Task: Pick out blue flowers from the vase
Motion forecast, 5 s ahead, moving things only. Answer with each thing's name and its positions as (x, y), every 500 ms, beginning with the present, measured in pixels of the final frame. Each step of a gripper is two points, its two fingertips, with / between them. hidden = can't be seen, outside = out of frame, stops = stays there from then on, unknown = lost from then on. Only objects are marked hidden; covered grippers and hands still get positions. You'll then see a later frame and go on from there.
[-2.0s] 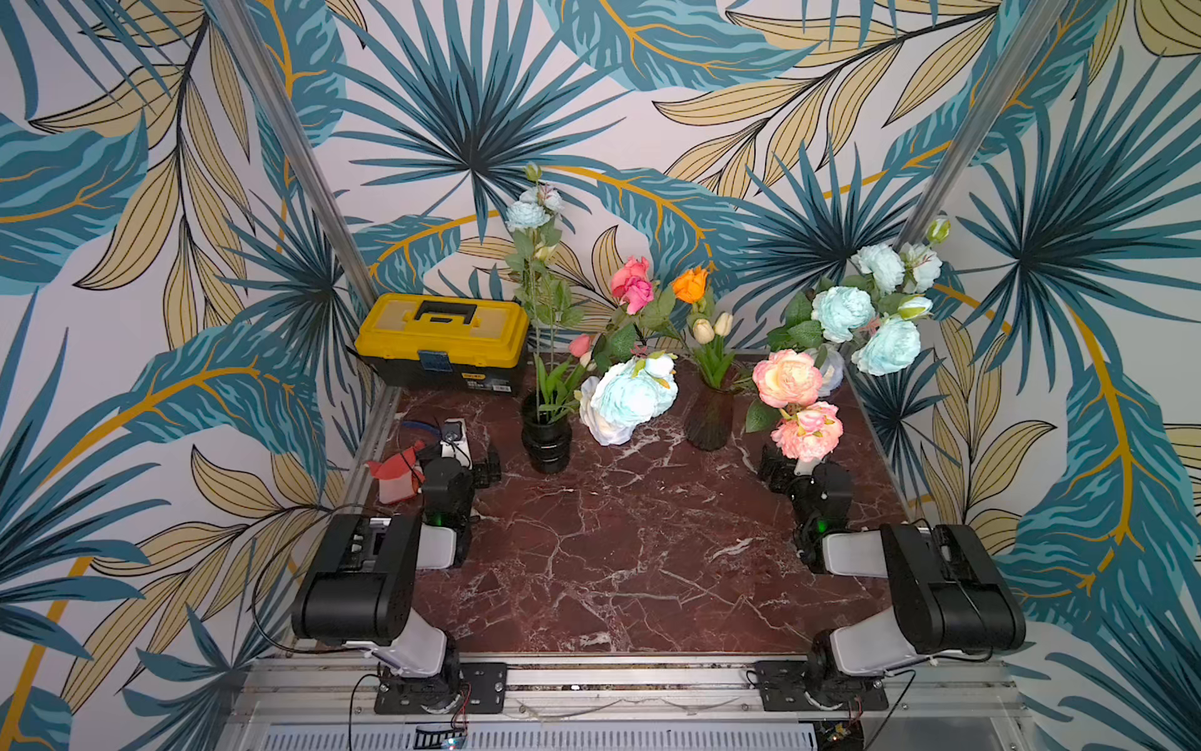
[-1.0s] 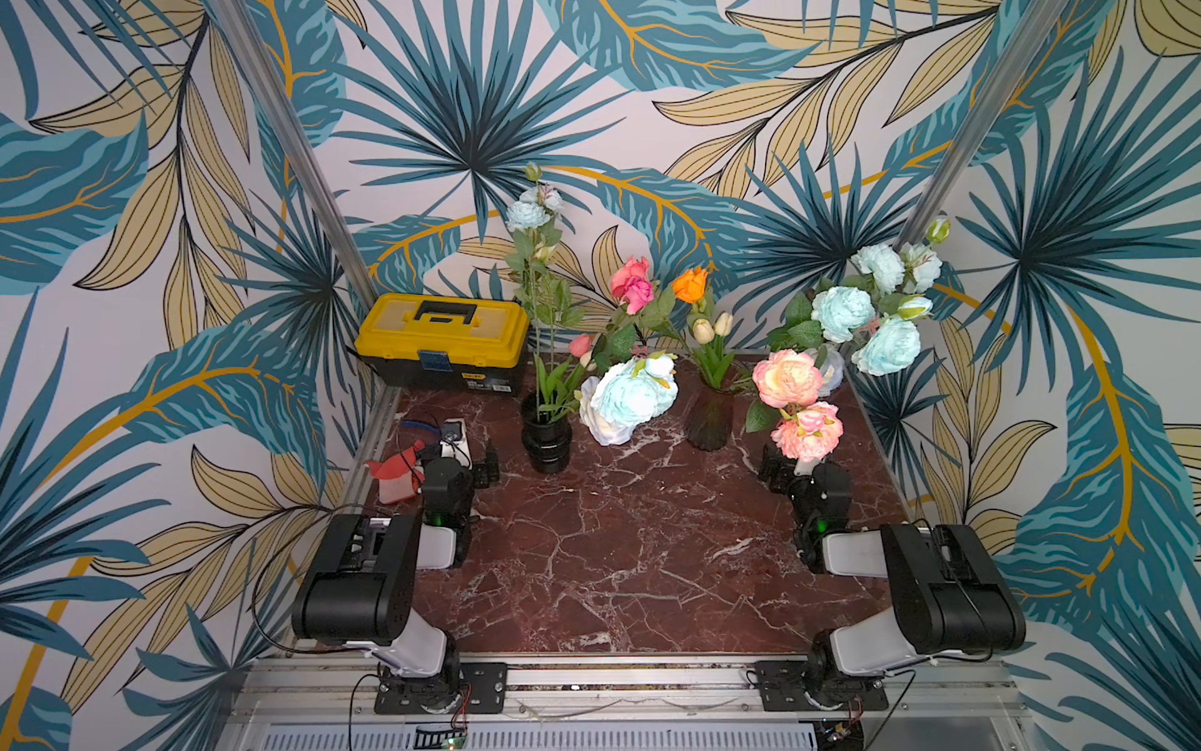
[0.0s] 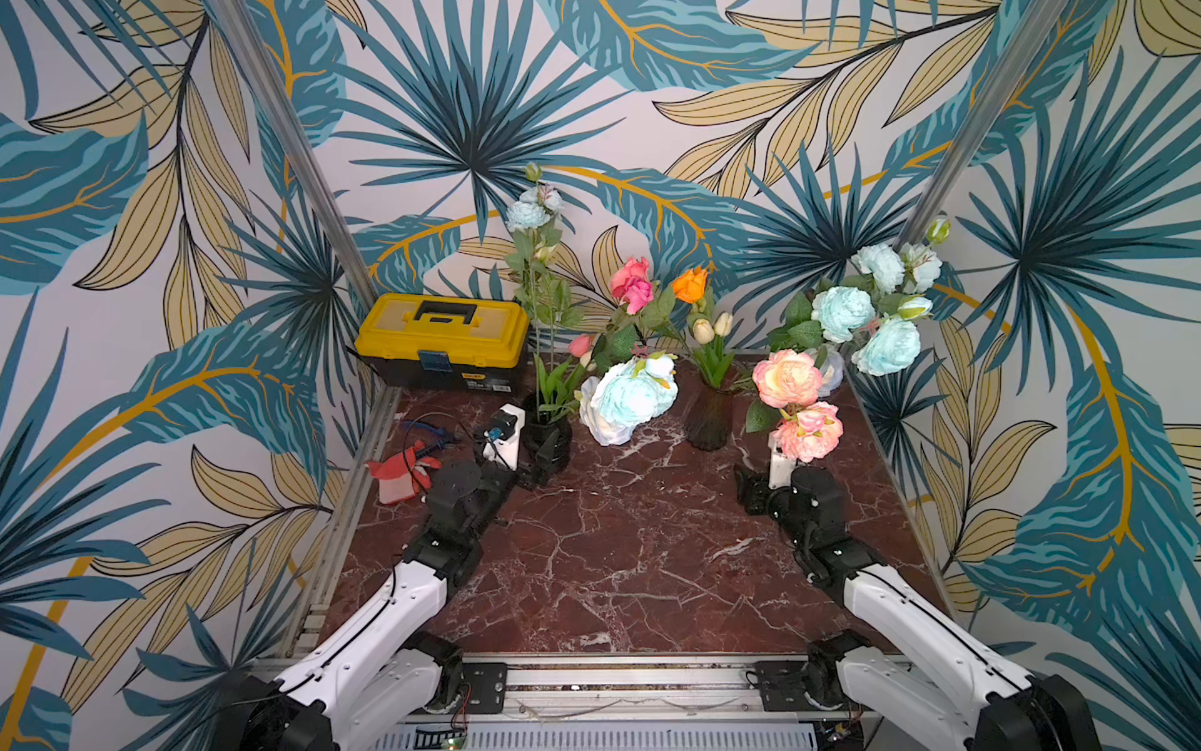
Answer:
pale blue-white rose: (591, 413) (591, 413) (591, 413) (591, 413) (586, 411) (578, 404) (556, 403) (524, 403) (505, 419) (533, 471) (595, 513)
left gripper: (510, 434)/(550, 445) (539, 419)/(576, 436) (537, 413)/(570, 428) (548, 413)/(563, 420) (553, 413)/(561, 417) (549, 413)/(556, 417) (528, 419)/(536, 423) (497, 421)/(504, 425) (479, 430)/(487, 435) (505, 477)/(512, 483) (569, 506)/(575, 513)
right gripper: (738, 467)/(781, 456) (721, 462)/(760, 449) (715, 462)/(754, 449) (714, 462)/(753, 449) (713, 461)/(753, 448) (713, 458)/(753, 444) (711, 457)/(751, 444) (709, 460)/(749, 446) (710, 463)/(749, 448) (711, 467)/(751, 451) (727, 473)/(768, 458)

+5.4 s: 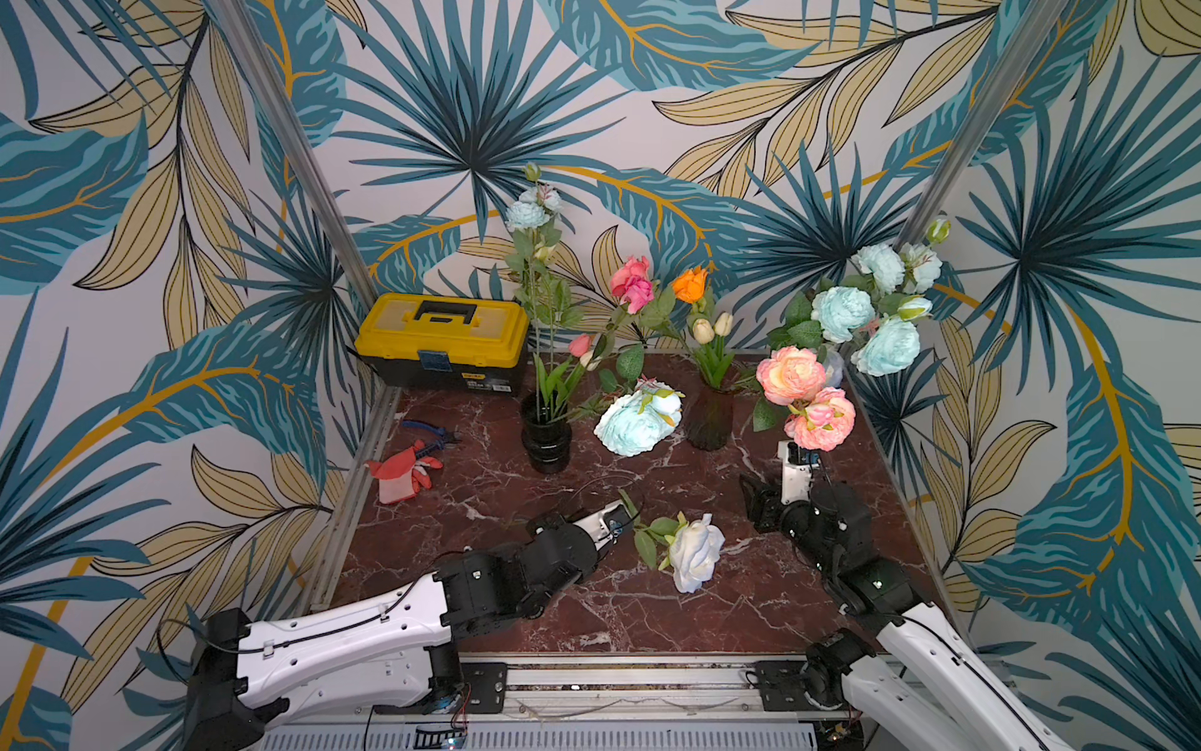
pale blue-white rose: (646, 546) (657, 524) (657, 522) (654, 506) (650, 484) (647, 471) stops
blue peony stem with yellowish bud: (621, 407) (621, 407) (621, 407) (621, 407) (621, 407) (621, 407) (621, 407) (621, 407) (621, 407) (621, 405) (640, 392)
left gripper: (621, 529)/(625, 537) (646, 505)/(649, 513) (666, 505)/(668, 513) (670, 492)/(674, 502) (675, 476)/(681, 489) (668, 462)/(680, 480) (625, 468)/(648, 491) (553, 480)/(587, 501) (524, 457)/(562, 472) (537, 431)/(574, 447) (550, 413)/(584, 430)
right gripper: (739, 477)/(783, 464) (754, 483)/(798, 473) (741, 490)/(784, 479) (749, 479)/(791, 468) (756, 468)/(798, 460) (758, 462)/(799, 454) (737, 469)/(777, 458) (701, 480)/(738, 461) (686, 477)/(723, 457) (682, 471)/(717, 449) (679, 466)/(713, 445)

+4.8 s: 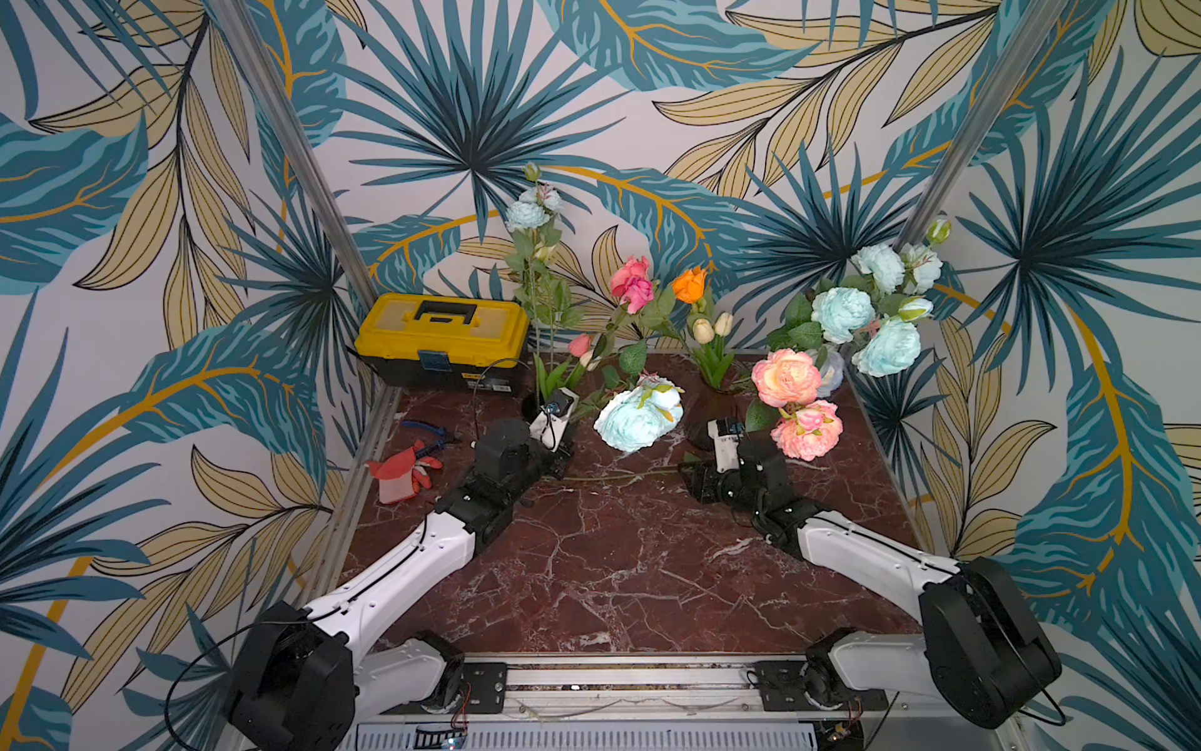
blue peony stem with yellowish bud: (621, 404) (638, 390) (636, 387) (644, 387) (644, 391) (633, 376) (629, 364) (616, 360) (636, 398) (682, 459) (688, 470)
left gripper: (544, 417)/(580, 434) (553, 412)/(584, 428) (559, 409)/(585, 424) (559, 406)/(584, 420) (563, 406)/(588, 419) (575, 399)/(586, 405) (572, 393)/(580, 396) (558, 387)/(565, 391) (569, 411)/(576, 418) (605, 458)/(611, 466) (617, 470)/(623, 478)
right gripper: (679, 467)/(713, 445) (679, 465)/(713, 444) (679, 464)/(713, 443) (679, 464)/(713, 443) (679, 464)/(713, 443) (679, 464)/(713, 443) (679, 464)/(713, 443) (682, 456)/(717, 436) (701, 471)/(737, 451) (729, 503)/(767, 483) (745, 502)/(785, 485)

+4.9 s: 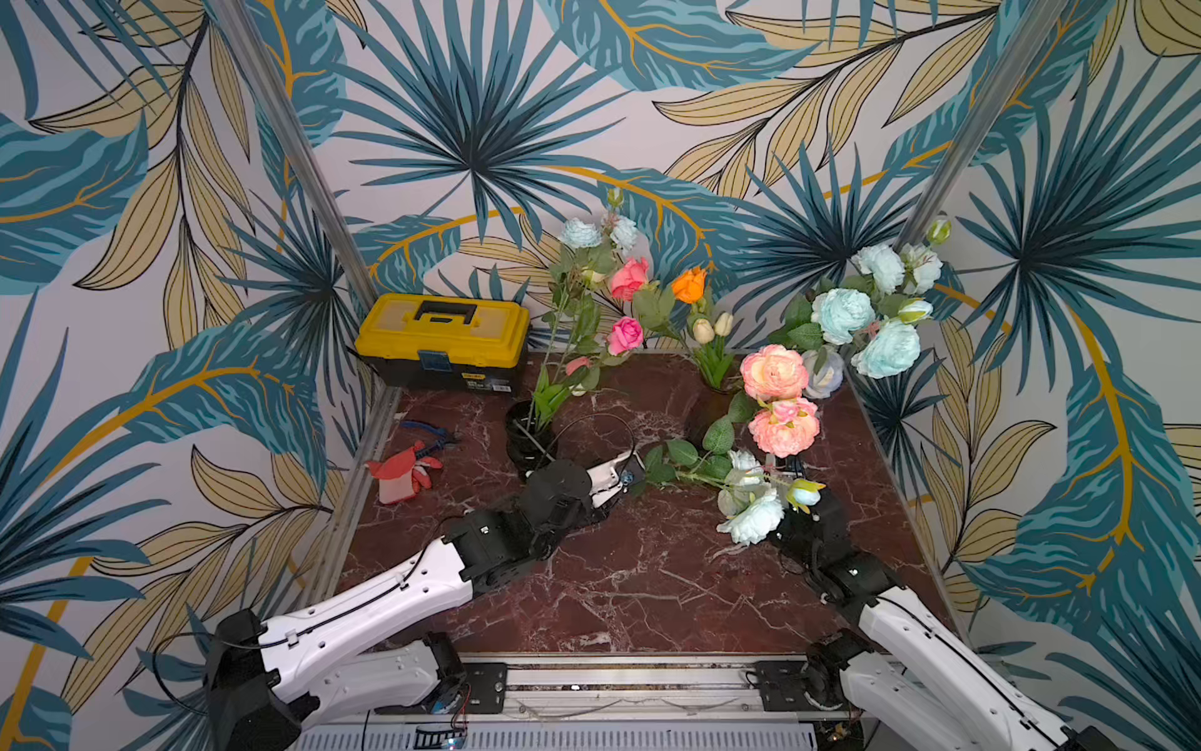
blue peony stem with yellowish bud: (691, 481) (679, 439) (684, 421) (701, 452) (720, 503) (695, 504) (680, 500) stops
tall blue peony stem: (572, 297) (509, 287) stops
left gripper: (623, 479)/(629, 486) (600, 447)/(606, 454) (590, 430)/(596, 437) (599, 435)/(605, 442) (651, 489)/(655, 497) (660, 501)/(664, 508) (664, 495)/(669, 506) (672, 488)/(679, 503) (657, 475)/(674, 499) (608, 464)/(632, 492) (491, 436)/(534, 448)
right gripper: (749, 507)/(788, 488) (734, 490)/(775, 475) (738, 481)/(779, 468) (754, 482)/(795, 469) (771, 491)/(814, 478) (798, 497)/(833, 480) (803, 483)/(837, 468) (796, 473)/(831, 460) (790, 471)/(826, 458) (736, 477)/(771, 458) (696, 481)/(728, 458)

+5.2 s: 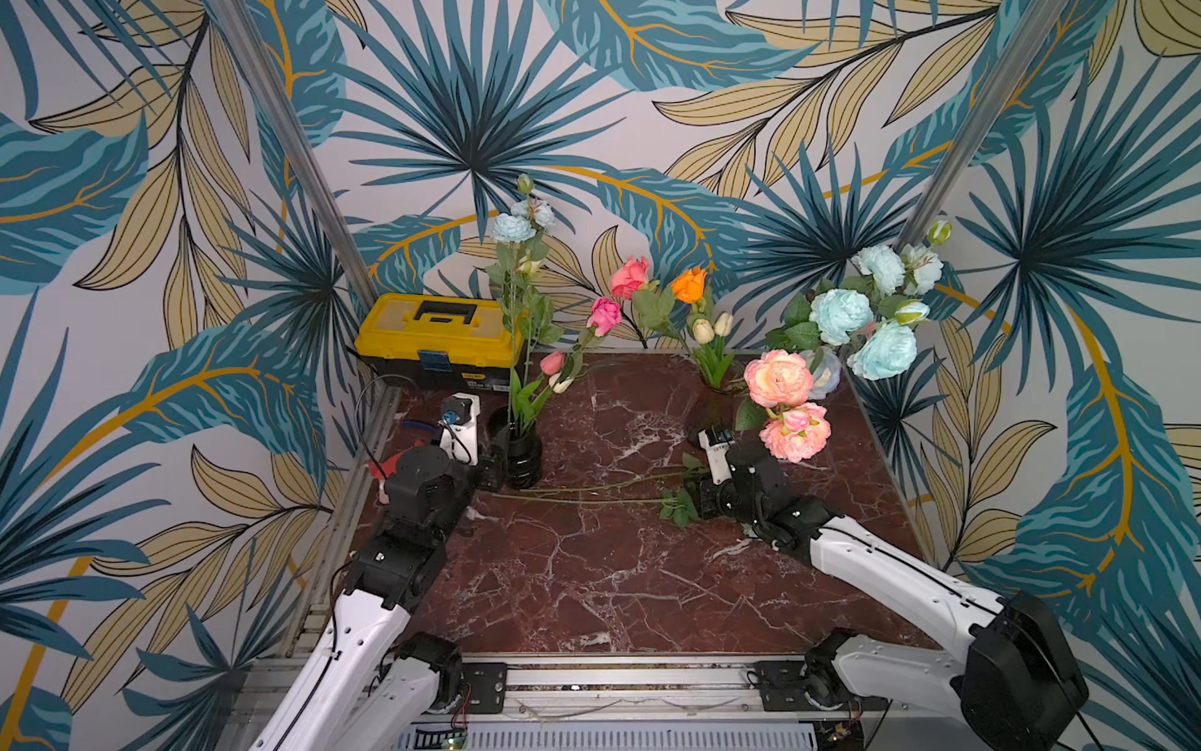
tall blue peony stem: (516, 289) (516, 289) (516, 289) (519, 289) (521, 287) (514, 273) (497, 235) (504, 228) (541, 292) (579, 374) (604, 434)
left gripper: (452, 426)/(501, 434) (471, 377)/(518, 379) (482, 357)/(525, 364) (502, 359)/(523, 365) (510, 360)/(519, 362) (505, 352)/(512, 354) (488, 332)/(495, 334) (476, 339)/(484, 342) (489, 399)/(497, 404) (518, 458)/(525, 464) (544, 490)/(550, 498)
right gripper: (683, 483)/(713, 458) (662, 484)/(692, 456) (653, 481)/(681, 454) (647, 478)/(675, 451) (645, 475)/(673, 449) (644, 473)/(672, 447) (644, 473)/(672, 447) (655, 469)/(686, 443) (685, 492)/(719, 469) (719, 512)/(755, 491) (745, 511)/(781, 492)

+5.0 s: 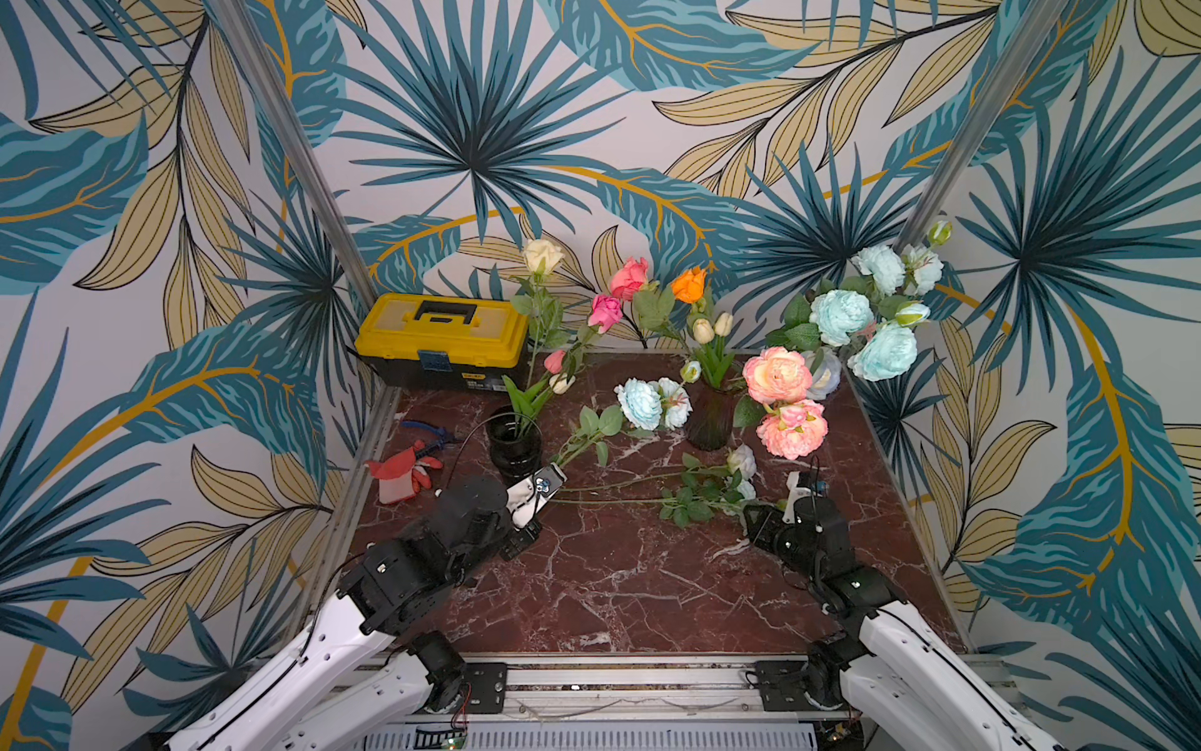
tall blue peony stem: (604, 434) (646, 484) (668, 486) (691, 481) stops
left gripper: (544, 490)/(550, 498) (587, 514)/(593, 522) (623, 505)/(629, 513) (663, 496)/(667, 504) (682, 492)/(686, 499) (685, 487)/(691, 500) (683, 478)/(694, 501) (675, 470)/(689, 494) (678, 456)/(693, 482) (681, 442)/(697, 469) (683, 434)/(700, 462)
right gripper: (745, 511)/(781, 492) (756, 499)/(792, 483) (760, 492)/(796, 475) (782, 477)/(816, 461) (795, 468)/(827, 453) (794, 466)/(826, 449) (789, 462)/(821, 445) (790, 458)/(821, 440) (789, 452)/(819, 433) (788, 446)/(817, 425) (788, 443)/(816, 421)

